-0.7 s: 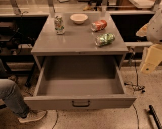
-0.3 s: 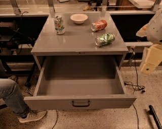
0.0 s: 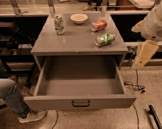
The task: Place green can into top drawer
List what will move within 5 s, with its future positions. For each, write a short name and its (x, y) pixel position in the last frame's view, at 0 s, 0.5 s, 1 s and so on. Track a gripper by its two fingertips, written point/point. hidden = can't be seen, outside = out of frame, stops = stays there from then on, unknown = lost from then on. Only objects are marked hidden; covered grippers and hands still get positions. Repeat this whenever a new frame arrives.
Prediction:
green can: (105, 40) (105, 40) (105, 40) (105, 40) (105, 40) (105, 40) (105, 40) (106, 41) (106, 43) (111, 44) (114, 48)
robot gripper with yellow fingers: (136, 67)/(132, 30) (119, 55)/(116, 24) (114, 51)/(111, 22) (114, 51)/(111, 22) (116, 50)/(110, 22) (114, 50)/(106, 25) (111, 51)/(103, 28) (109, 50)/(103, 33) (107, 49)/(103, 38) (111, 50)/(108, 39) (113, 54)/(110, 43)

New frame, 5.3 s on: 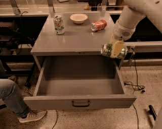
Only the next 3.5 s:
green can: (114, 51) (106, 63) (99, 76) (90, 81) (85, 83) (85, 84) (84, 85) (83, 85)
robot gripper with yellow fingers: (113, 57)/(110, 46) (105, 69)/(104, 58) (98, 81)/(97, 71) (89, 86)/(89, 77) (84, 88)/(84, 79) (84, 89)/(83, 77) (96, 88)/(97, 69) (108, 87)/(110, 62)

